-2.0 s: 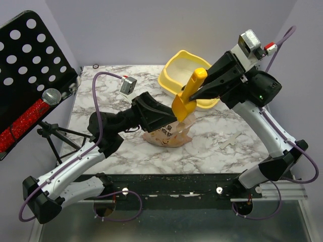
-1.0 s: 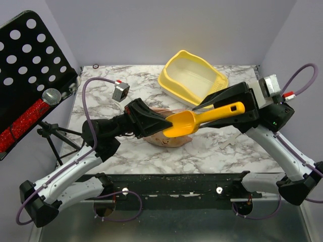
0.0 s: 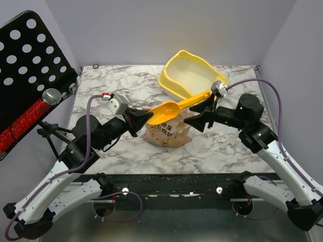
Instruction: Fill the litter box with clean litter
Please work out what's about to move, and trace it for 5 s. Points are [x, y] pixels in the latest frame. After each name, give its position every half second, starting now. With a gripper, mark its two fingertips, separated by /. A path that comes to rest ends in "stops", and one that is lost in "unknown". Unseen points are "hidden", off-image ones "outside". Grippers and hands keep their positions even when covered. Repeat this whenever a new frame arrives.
orange-yellow plastic scoop: [176, 108] [172, 121] [171, 129] [172, 132] [172, 134] [174, 136] [173, 135] [174, 135] [179, 119] [180, 121] [183, 128]
robot's left gripper: [153, 112]/[153, 112] [151, 124]/[151, 124] [152, 129]/[152, 129] [154, 132]/[154, 132] [154, 132]/[154, 132] [155, 133]/[155, 133] [154, 132]/[154, 132] [152, 122]/[157, 129] [149, 102]/[158, 111] [148, 110]/[156, 121] [155, 117]/[161, 128]
robot's right gripper: [184, 120]/[189, 109] [193, 133]/[200, 123] [190, 131]/[195, 121] [188, 137]/[188, 127] [188, 139]/[188, 131] [189, 136]/[189, 129] [188, 133]/[188, 129] [188, 131]/[188, 129] [193, 117]/[194, 115] [196, 120]/[197, 118] [200, 127]/[200, 124]

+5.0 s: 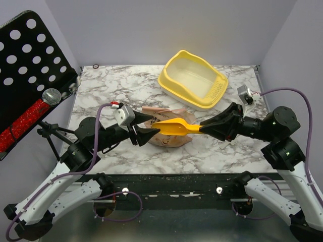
orange-yellow plastic scoop: [183, 128] [183, 132] [183, 132] [178, 133] [177, 133] [176, 130] [177, 128] [178, 128] [181, 117] [201, 108] [208, 117]
robot's left gripper: [154, 117]/[161, 128] [163, 122]/[166, 131] [167, 126]/[167, 128] [160, 126]/[160, 126] [159, 126]/[159, 126] [159, 125]/[159, 125] [158, 123]/[158, 123] [159, 121]/[159, 123] [154, 105]/[161, 115] [161, 98]/[167, 112] [162, 98]/[165, 111]
robot's right gripper: [200, 127]/[200, 124] [200, 130]/[199, 127] [201, 131]/[201, 127] [203, 137]/[202, 121] [199, 136]/[198, 122] [196, 135]/[195, 123] [196, 131]/[195, 125] [196, 131]/[195, 127] [200, 118]/[201, 115] [215, 117]/[218, 115] [221, 124]/[224, 122]

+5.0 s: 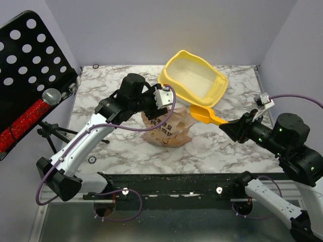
orange-yellow plastic scoop: [208, 117] [204, 119] [194, 123] [184, 131] [178, 134] [173, 142] [171, 139] [171, 136] [171, 134] [175, 130] [175, 128]
tan printed litter bag: [168, 128] [168, 129] [167, 132] [161, 138] [153, 142] [153, 144] [153, 142] [156, 138] [158, 133] stops
robot's left gripper: [162, 98]/[165, 111] [165, 115]/[165, 115] [163, 120]/[163, 120] [149, 127]/[149, 127] [148, 129]/[148, 129] [154, 133]/[154, 133] [152, 128]/[152, 128] [157, 113]/[157, 113] [158, 119]/[158, 119] [157, 131]/[157, 131] [158, 134]/[158, 134]
robot's right gripper: [220, 124]/[224, 123] [214, 124]/[218, 123] [203, 124]/[206, 123] [189, 129]/[192, 128] [185, 135]/[187, 134] [178, 147]/[180, 146] [176, 143]/[177, 143] [176, 141]/[177, 141] [176, 138]/[177, 138] [182, 131]/[184, 132] [185, 127]/[187, 128]

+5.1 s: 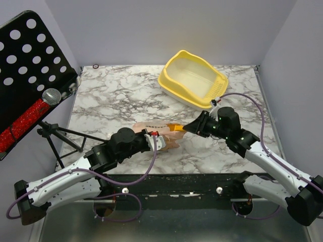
orange-yellow plastic scoop: [175, 128] [173, 129] [173, 131] [178, 132] [180, 132] [179, 130] [178, 127] [172, 130] [169, 132] [174, 135] [178, 138]
robot's left gripper: [158, 134]/[158, 134] [153, 129]/[153, 129] [151, 125]/[151, 125] [151, 124]/[151, 124] [151, 124]/[151, 124] [148, 124]/[148, 124] [148, 120]/[148, 120] [147, 120]/[147, 120] [147, 120]/[147, 120] [146, 123]/[146, 123] [147, 125]/[147, 125]
robot's right gripper: [185, 127]/[188, 128] [181, 128]/[183, 129] [180, 130]/[182, 131] [187, 132]/[187, 133] [192, 133]/[192, 134] [192, 129]/[193, 130] [190, 123]/[193, 123] [178, 128]/[181, 128] [175, 133]/[176, 134] [180, 136]/[181, 137] [188, 140]/[188, 141]

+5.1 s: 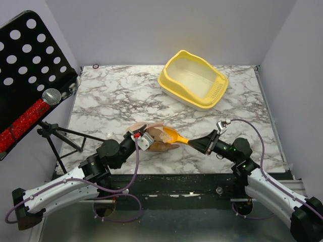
orange-yellow plastic scoop: [179, 138] [179, 136] [182, 134] [187, 120] [191, 100] [206, 76] [206, 76] [205, 78] [202, 84] [199, 89] [195, 91]
robot's left gripper: [147, 125]/[147, 125] [147, 126]/[147, 126] [141, 123]/[141, 123] [138, 121]/[138, 121] stops
robot's right gripper: [189, 141]/[189, 142] [191, 139]/[191, 140] [196, 139]/[195, 140] [203, 129]/[203, 131] [201, 109]/[201, 111] [213, 83]/[213, 85] [210, 79]/[212, 81] [209, 82]/[212, 83] [204, 86]/[207, 86] [203, 86]/[207, 86] [196, 95]/[199, 96]

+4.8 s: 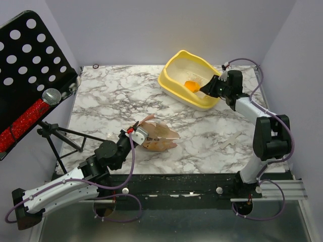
orange-yellow plastic scoop: [197, 88] [193, 95] [179, 106] [181, 98] [188, 111] [191, 132] [184, 133] [175, 134] [172, 134] [165, 133] [158, 134]
yellow litter box: [192, 80] [191, 82] [175, 91] [171, 94] stops
robot's right gripper: [200, 90]/[203, 90] [194, 96]/[196, 97] [181, 109]/[183, 109] [189, 99]/[191, 99] [201, 112]/[203, 112] [206, 136]/[208, 135] [199, 135]/[200, 134] [186, 133]/[188, 133] [180, 133]/[183, 133] [170, 133]/[173, 132] [162, 135]/[164, 135]

